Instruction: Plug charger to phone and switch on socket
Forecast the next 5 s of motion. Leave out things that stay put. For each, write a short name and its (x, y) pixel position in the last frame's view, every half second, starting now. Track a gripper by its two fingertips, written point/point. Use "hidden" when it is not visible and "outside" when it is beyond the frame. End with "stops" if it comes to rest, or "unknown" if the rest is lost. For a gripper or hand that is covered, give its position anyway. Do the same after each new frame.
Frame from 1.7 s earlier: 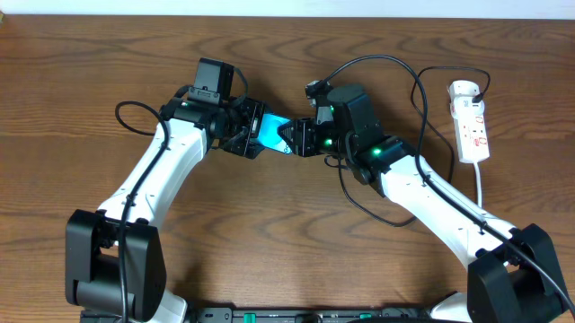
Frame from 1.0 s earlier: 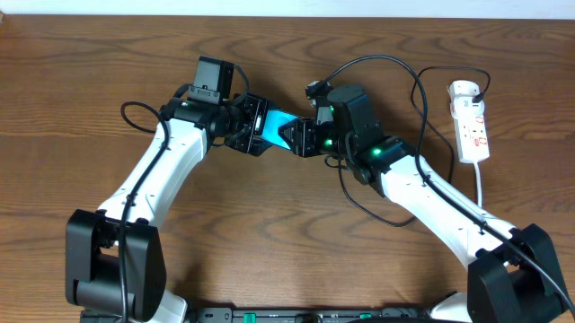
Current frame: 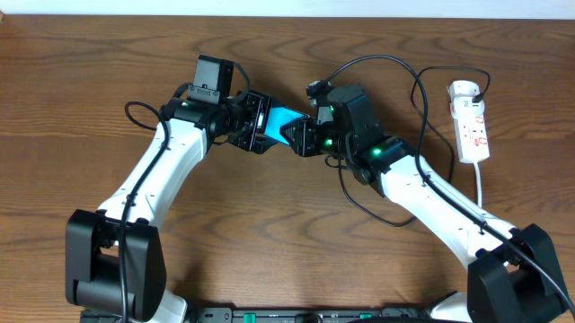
robot's left gripper: (279, 138)/(286, 108) (279, 138)/(286, 108) (279, 138)/(286, 108) (279, 138)/(286, 108) (279, 138)/(286, 108) (278, 138)/(286, 108) (278, 138)/(285, 108) (278, 137)/(285, 107) (282, 117)/(282, 116) (271, 123)/(275, 105) (255, 125)/(263, 92)
robot's right gripper: (281, 130)/(292, 130) (282, 130)/(292, 129) (285, 130)/(294, 129) (285, 129)/(294, 128) (286, 128)/(292, 128) (286, 128)/(291, 128) (286, 128)/(289, 128) (287, 129)/(287, 129) (286, 134)/(286, 134) (287, 133)/(287, 133) (292, 129)/(292, 129)

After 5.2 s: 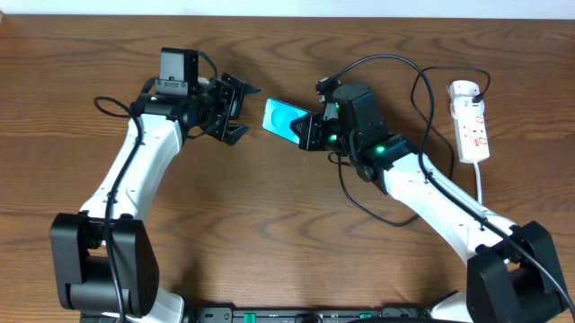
blue Galaxy phone: (288, 123) (282, 121) (270, 113) (272, 93) (274, 72) (279, 56) (268, 51) stops
robot's left gripper: (249, 125)/(259, 90) (234, 112)/(247, 80) (230, 106)/(239, 75) (208, 100)/(212, 68) (211, 84)/(217, 53) (236, 62)/(243, 32) (234, 54)/(240, 23) (247, 44)/(252, 14) (256, 36)/(258, 19) (257, 33)/(258, 22) (257, 29)/(257, 18)
robot's right gripper: (293, 125)/(293, 125) (291, 125)/(291, 125) (279, 114)/(279, 114) (281, 97)/(281, 97) (284, 78)/(284, 78) (288, 63)/(288, 63) (276, 61)/(276, 61) stops

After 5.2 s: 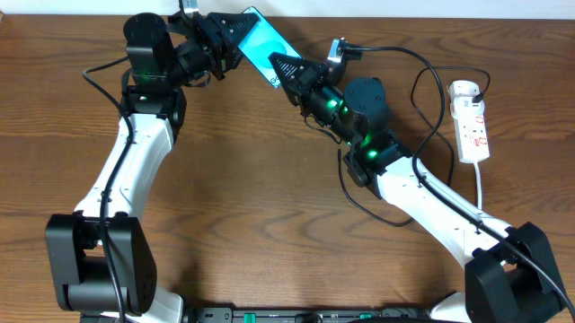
blue Galaxy phone: (267, 48) (268, 45) (269, 42) (270, 39) (270, 36) stops
robot's left gripper: (257, 28)/(258, 17) (258, 28)/(258, 17) (267, 22)/(267, 16) (267, 22)/(267, 16) (267, 18)/(267, 14) (268, 15)/(268, 12) (268, 14)/(268, 10) stops
robot's right gripper: (273, 60)/(273, 60) (274, 59)/(274, 59) (278, 52)/(278, 52) (278, 52)/(278, 52) (278, 50)/(278, 50) (278, 49)/(278, 49) (279, 49)/(279, 49) (279, 46)/(279, 46) (279, 46)/(279, 46) (278, 46)/(280, 49) (278, 45)/(281, 51)

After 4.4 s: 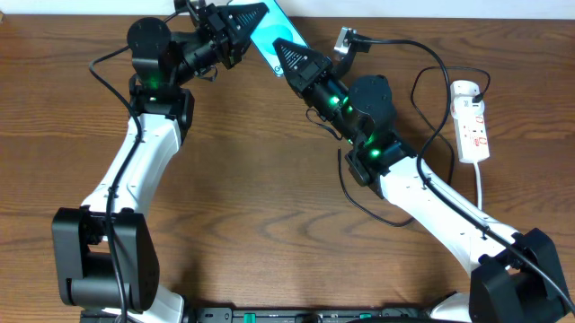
blue Galaxy phone: (271, 32) (271, 34) (270, 35) (265, 35) (246, 39) (238, 51) (239, 64) (242, 80) (255, 102) (262, 113) (261, 116)
robot's left gripper: (268, 9)/(268, 8) (269, 10)/(269, 9) (271, 11)/(272, 10) (264, 11)/(264, 10) (243, 18)/(243, 17) (233, 36)/(233, 35) (235, 49)/(235, 48) (238, 69)/(238, 69) (254, 83)/(254, 82) (259, 104)/(259, 103) (258, 104)/(259, 103)
robot's right gripper: (279, 46)/(280, 48) (278, 45)/(281, 51) (276, 44)/(283, 54) (274, 46)/(284, 58) (274, 53)/(288, 65) (277, 94)/(300, 104) (292, 112)/(316, 119) (324, 134)/(351, 139) (339, 149)/(363, 152) (339, 161)/(362, 164) (333, 163)/(355, 165)

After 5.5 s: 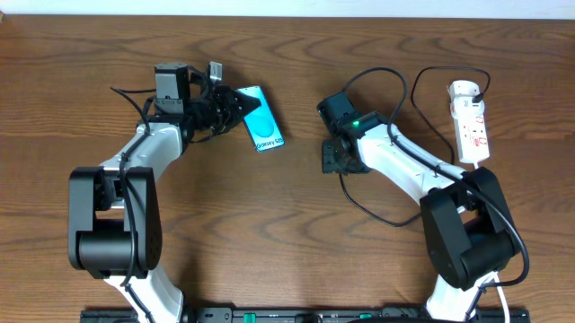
robot's right gripper: (329, 164)/(350, 165) (327, 164)/(347, 165) (329, 162)/(346, 162) (330, 161)/(345, 161) (332, 161)/(343, 161) (333, 161)/(342, 161) stops

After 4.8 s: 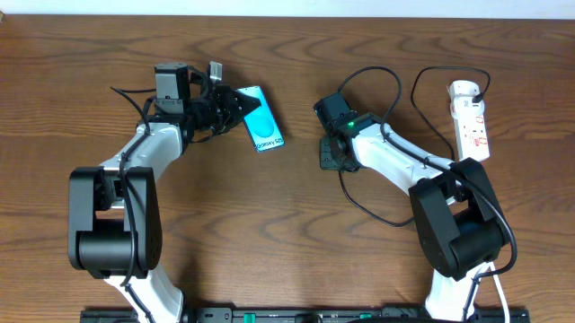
blue Galaxy phone: (261, 118) (261, 118) (261, 118) (251, 106) (249, 87) (243, 79) (234, 71) (220, 59) (217, 58) (202, 55) (199, 54)
black charger cable: (417, 149) (417, 149) (414, 146) (397, 138) (383, 137) (380, 137) (378, 135) (374, 129) (374, 127) (369, 126) (363, 127)
robot's left gripper: (258, 104)/(259, 103) (258, 104)/(259, 103) (258, 104)/(259, 103) (248, 91)/(248, 91) (249, 67)/(249, 66) (246, 61)/(246, 60) (236, 50)/(236, 49) (218, 39)/(218, 39) (216, 39)/(216, 38) (197, 35)/(197, 35) (193, 34)/(193, 34)
robot's right gripper: (338, 160)/(338, 160) (337, 163)/(337, 163) (331, 155)/(331, 155) (299, 133)/(299, 133) (272, 151)/(272, 151) (269, 154)/(269, 154) (266, 149)/(266, 149) (258, 130)/(258, 130) (259, 118)/(259, 118) (248, 117)/(248, 117) (234, 120)/(234, 120)

